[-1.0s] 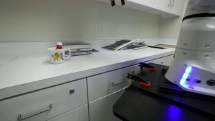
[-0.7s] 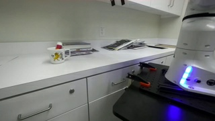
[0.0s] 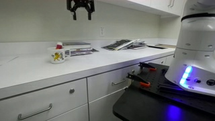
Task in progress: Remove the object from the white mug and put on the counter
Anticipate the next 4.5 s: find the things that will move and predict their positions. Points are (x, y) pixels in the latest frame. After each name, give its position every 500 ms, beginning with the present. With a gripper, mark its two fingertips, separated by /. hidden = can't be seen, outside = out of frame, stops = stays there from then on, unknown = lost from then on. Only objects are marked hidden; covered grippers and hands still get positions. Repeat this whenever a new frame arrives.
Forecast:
red and yellow glue stick: (58, 51) (58, 51) (58, 51) (56, 47) (54, 43) (61, 36) (87, 39) (104, 49) (109, 54) (110, 56)
gripper: (89, 20)/(76, 20) (77, 33)/(63, 34) (69, 42)/(54, 44) (63, 45)/(53, 46) (57, 44)/(52, 45) (59, 30)/(53, 30) (86, 34)/(83, 36) (100, 48)/(99, 50) (106, 51)/(106, 53) (98, 47)/(100, 50)

